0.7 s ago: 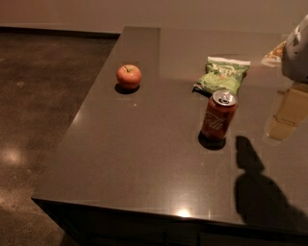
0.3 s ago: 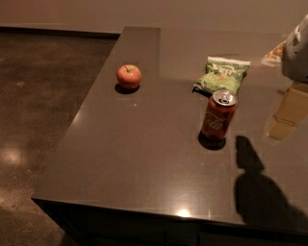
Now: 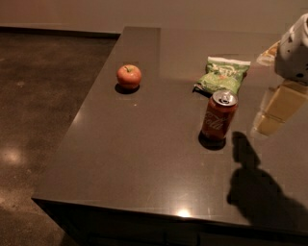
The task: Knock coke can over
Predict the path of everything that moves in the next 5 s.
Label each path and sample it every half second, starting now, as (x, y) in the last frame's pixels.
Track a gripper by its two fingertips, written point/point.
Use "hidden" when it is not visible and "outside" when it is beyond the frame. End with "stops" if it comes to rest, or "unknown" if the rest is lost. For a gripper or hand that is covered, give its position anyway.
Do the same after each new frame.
red coke can: (219, 116) (219, 116) (219, 116) (218, 116) (215, 115) (213, 109) (212, 104) (212, 103) (214, 105) (216, 106) (199, 110)
robot gripper: (257, 135)/(258, 61) (238, 136)/(248, 70) (225, 137)/(238, 78) (215, 132)/(225, 88) (211, 122)/(218, 94) (209, 112)/(217, 90) (206, 108)/(212, 86) (206, 109)/(209, 86) (208, 111)/(211, 87) (210, 112)/(212, 88) (210, 121)/(212, 81)

